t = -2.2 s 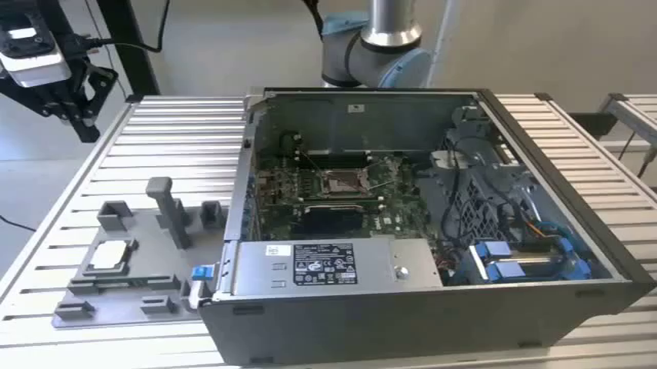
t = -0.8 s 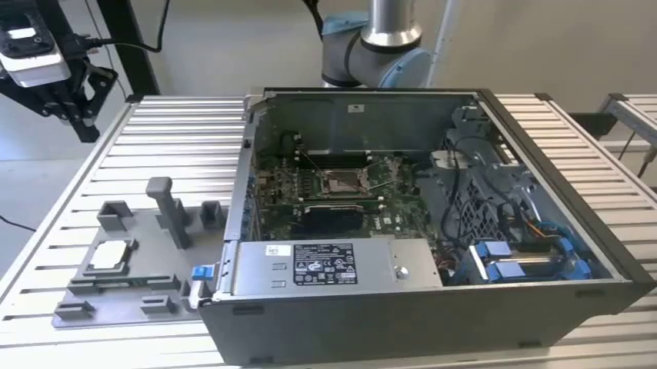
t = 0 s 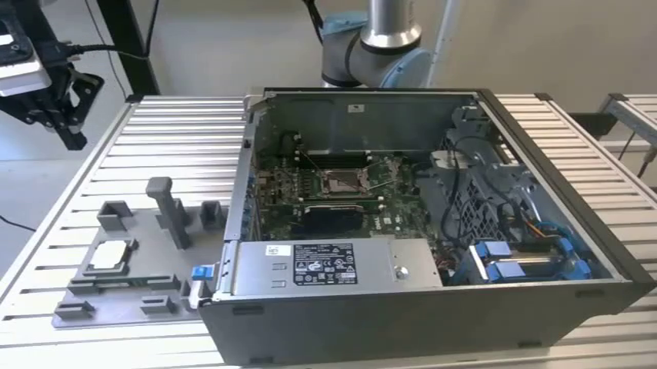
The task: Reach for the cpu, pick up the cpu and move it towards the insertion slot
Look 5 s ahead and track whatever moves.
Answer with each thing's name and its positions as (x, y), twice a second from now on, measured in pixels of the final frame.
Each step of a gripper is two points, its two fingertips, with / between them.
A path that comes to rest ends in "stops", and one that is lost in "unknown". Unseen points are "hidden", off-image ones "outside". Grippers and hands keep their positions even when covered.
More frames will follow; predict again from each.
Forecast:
gripper: (75, 138)/(75, 138) (66, 145)/(66, 145) (62, 149)/(62, 149) (62, 150)/(62, 150) (62, 150)/(62, 150) (95, 143)/(19, 142) (95, 143)/(19, 142) (95, 143)/(19, 142) (95, 143)/(19, 143) (98, 148)/(22, 148) (100, 153)/(26, 153)

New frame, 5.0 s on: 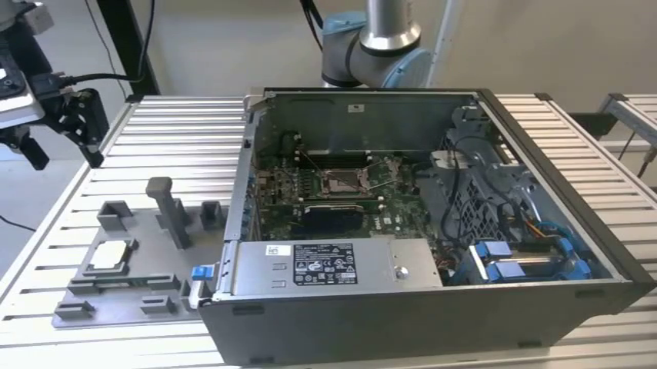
gripper: (100, 153)/(26, 153) (103, 159)/(29, 159) (105, 164)/(33, 164) (107, 169)/(36, 170) (109, 174)/(39, 175) (110, 179)/(40, 180) (111, 186)/(42, 187) (112, 194)/(43, 195) (113, 200)/(45, 201) (115, 205)/(48, 206) (117, 208)/(50, 210)

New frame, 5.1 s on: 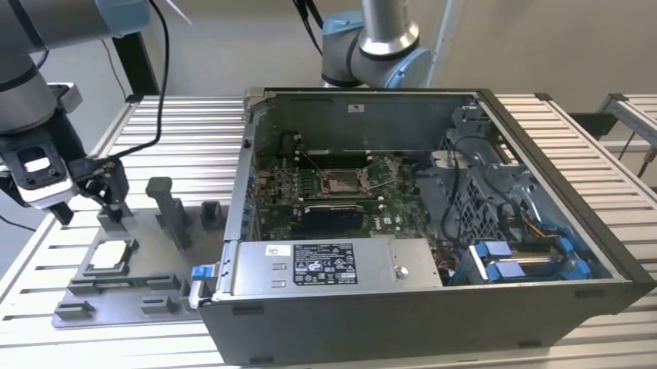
gripper: (117, 209)/(50, 211) (118, 213)/(52, 215) (120, 218)/(55, 220) (122, 222)/(57, 224) (124, 225)/(60, 227) (125, 229)/(61, 231) (124, 232)/(61, 234) (125, 234)/(62, 237) (125, 238)/(63, 240) (126, 240)/(64, 243) (127, 242)/(66, 245)

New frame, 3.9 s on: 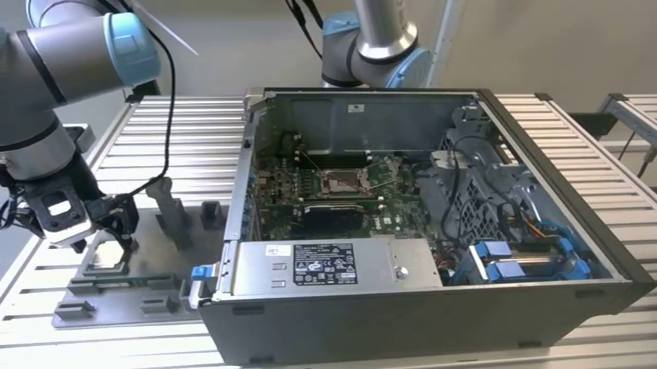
gripper: (125, 237)/(63, 240) (126, 239)/(64, 242) (127, 242)/(65, 245) (127, 244)/(66, 247) (127, 245)/(66, 248) (127, 245)/(66, 248) (127, 245)/(66, 248) (101, 251)/(100, 251) stops

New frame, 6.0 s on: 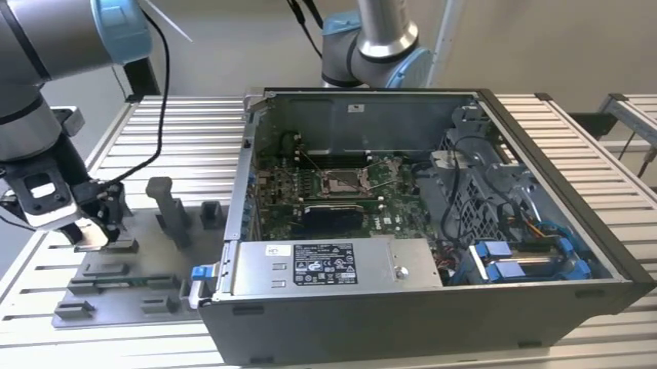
silver CPU chip: (91, 235) (84, 226) (77, 217) (69, 207) (62, 199) (55, 190) (48, 180) (40, 169) (33, 160) stops
gripper: (89, 234)/(89, 234) (83, 224)/(83, 224) (77, 214)/(77, 214) (70, 203)/(70, 203) (64, 194)/(64, 194) (60, 187)/(60, 187) (55, 179)/(55, 179) (46, 165)/(46, 165) (39, 155)/(39, 155) stops

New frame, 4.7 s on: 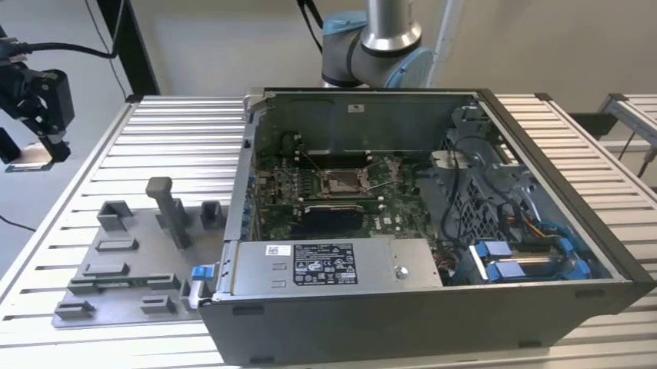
silver CPU chip: (31, 158) (34, 157) (47, 156) (61, 156) (73, 156) (84, 155) (94, 155) (105, 154) (113, 154) (126, 154) (139, 153)
gripper: (39, 154)/(39, 154) (42, 154)/(42, 154) (56, 154)/(56, 154) (69, 154)/(69, 154) (81, 154)/(81, 154) (91, 154)/(91, 154) (102, 154)/(102, 154) (112, 154)/(112, 154) (122, 154)/(122, 154) (133, 154)/(133, 154) (145, 154)/(145, 154)

